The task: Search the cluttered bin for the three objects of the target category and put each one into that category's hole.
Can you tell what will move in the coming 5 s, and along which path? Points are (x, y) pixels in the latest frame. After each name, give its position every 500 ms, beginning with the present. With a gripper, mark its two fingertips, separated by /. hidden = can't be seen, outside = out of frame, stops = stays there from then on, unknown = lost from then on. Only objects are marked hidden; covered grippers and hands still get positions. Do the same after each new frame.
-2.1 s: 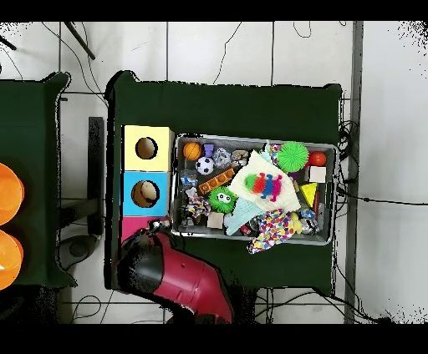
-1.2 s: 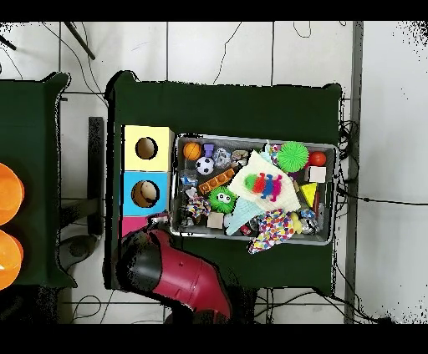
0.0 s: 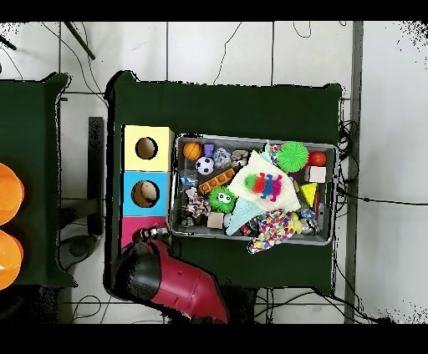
gripper: (169, 229)/(172, 243) (168, 229)/(171, 244) (168, 229)/(171, 243) (164, 228)/(167, 242) (160, 229)/(164, 243) (160, 227)/(164, 241) (161, 226)/(165, 240) (159, 228)/(163, 241) (158, 228)/(162, 241) (155, 228)/(159, 242) (152, 229)/(156, 242)

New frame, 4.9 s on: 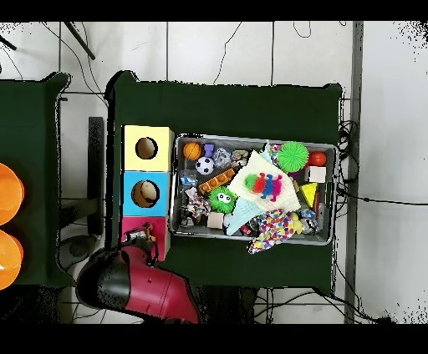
gripper: (152, 229)/(156, 242) (152, 228)/(156, 242) (152, 228)/(156, 242) (148, 230)/(152, 243) (148, 230)/(152, 243) (149, 229)/(153, 243) (150, 229)/(154, 243) (149, 229)/(153, 243) (147, 230)/(151, 243) (139, 238)/(144, 252) (141, 237)/(146, 251)

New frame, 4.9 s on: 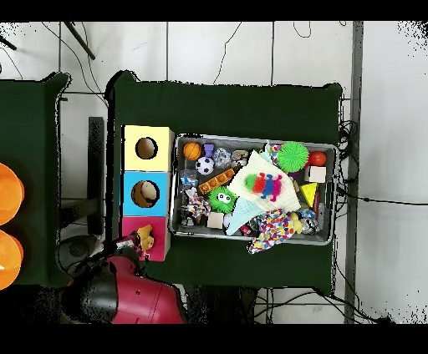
gripper: (141, 237)/(145, 251) (146, 238)/(149, 248) (150, 244)/(150, 244) (152, 242)/(152, 242) (154, 241)/(154, 241) (154, 241)/(154, 241) (156, 239)/(156, 239) (155, 238)/(155, 238) (153, 239)/(153, 239) stops

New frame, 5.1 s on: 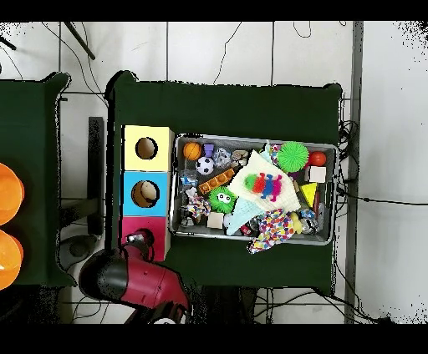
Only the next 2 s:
gripper: (151, 242)/(151, 242) (141, 245)/(141, 245) (134, 255)/(134, 255) (162, 236)/(162, 236) (232, 209)/(232, 209)

